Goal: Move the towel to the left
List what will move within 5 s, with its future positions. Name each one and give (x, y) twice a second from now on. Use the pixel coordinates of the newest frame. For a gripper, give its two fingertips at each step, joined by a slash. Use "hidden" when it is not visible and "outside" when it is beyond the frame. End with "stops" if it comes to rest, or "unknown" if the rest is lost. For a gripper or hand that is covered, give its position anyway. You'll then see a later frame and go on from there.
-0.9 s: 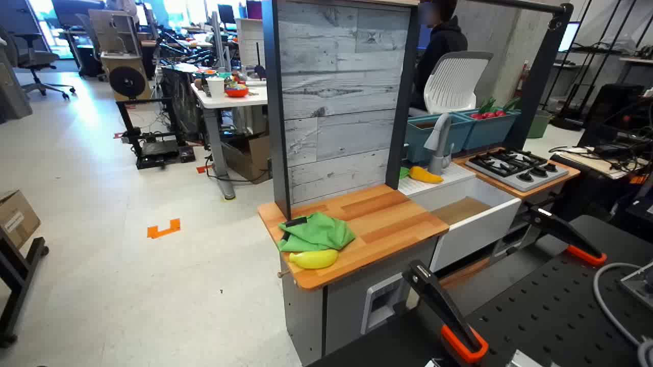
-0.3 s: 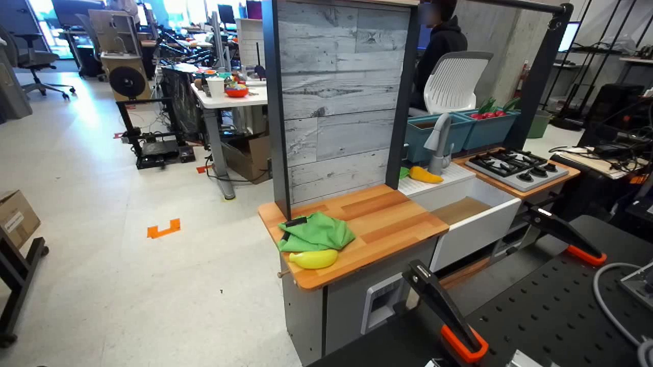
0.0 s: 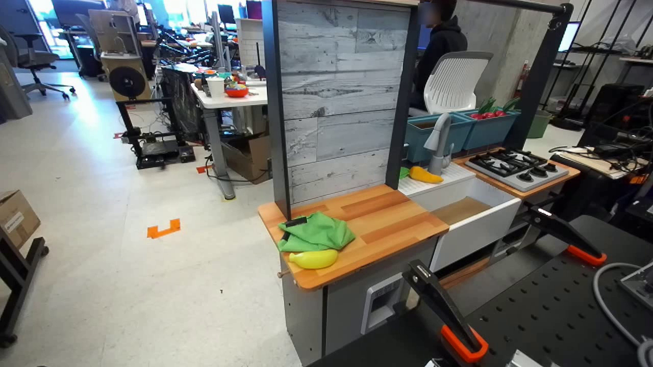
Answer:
green towel: (316, 233) (316, 233) (316, 233) (316, 233) (316, 233) (316, 234) (316, 234) (320, 230) (337, 221) (370, 215) (394, 210)
gripper: outside (576, 28)/(522, 31) (453, 111)/(402, 108) (386, 164)/(337, 161) (351, 189)/(308, 186) (350, 211)/(312, 209) (350, 222)/(313, 221) (353, 221)/(317, 221) (369, 214)/(335, 214) (397, 209)/(364, 208) (426, 209)/(394, 208)

